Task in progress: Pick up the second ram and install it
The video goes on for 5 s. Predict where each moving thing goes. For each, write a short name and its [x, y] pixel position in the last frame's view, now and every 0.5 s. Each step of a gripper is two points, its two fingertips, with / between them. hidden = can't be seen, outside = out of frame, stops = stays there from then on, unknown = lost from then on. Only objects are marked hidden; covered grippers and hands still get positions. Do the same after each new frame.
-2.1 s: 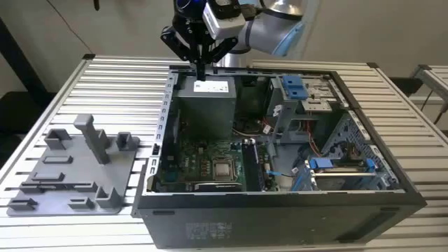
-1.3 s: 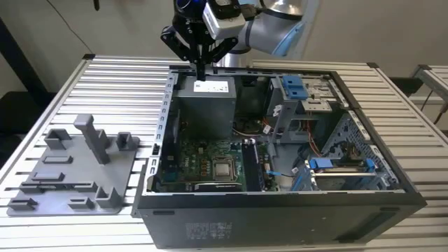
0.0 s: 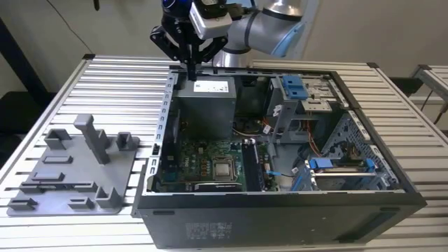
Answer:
gripper: [192, 78]/[192, 78] [189, 78]/[189, 78] [188, 78]/[187, 78] [187, 78]/[186, 78] [185, 78]/[184, 78] [183, 78]/[182, 78] [181, 78]/[181, 78] [180, 79]/[179, 79] [178, 79]/[178, 79] stops

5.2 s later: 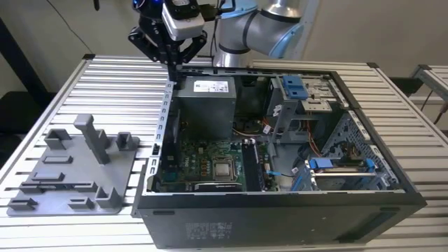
gripper: [175, 79]/[174, 79] [172, 79]/[172, 79] [167, 79]/[167, 79] [164, 79]/[164, 79] [162, 79]/[161, 79] [154, 79]/[153, 79] [147, 80]/[147, 80] [143, 80]/[143, 80] [139, 80]/[138, 80] [134, 80]/[134, 80] [129, 80]/[128, 80]

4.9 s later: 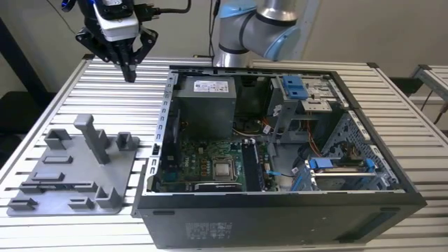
gripper: [130, 80]/[130, 80] [123, 80]/[123, 80] [117, 80]/[117, 80] [110, 80]/[110, 80] [102, 81]/[102, 81] [92, 81]/[92, 81] [81, 82]/[81, 82] [72, 83]/[71, 83] [63, 84]/[63, 84] [55, 85]/[54, 85] [48, 86]/[48, 86]

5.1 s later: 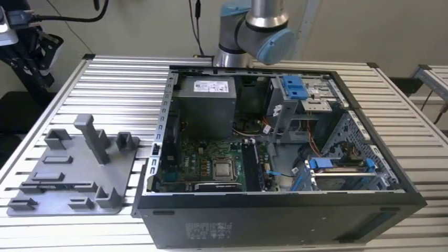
gripper: [48, 86]/[48, 86] [48, 86]/[47, 86] [45, 91]/[45, 91] [41, 99]/[41, 99] [37, 108]/[37, 108] [34, 117]/[34, 117] [35, 123]/[34, 123] stops

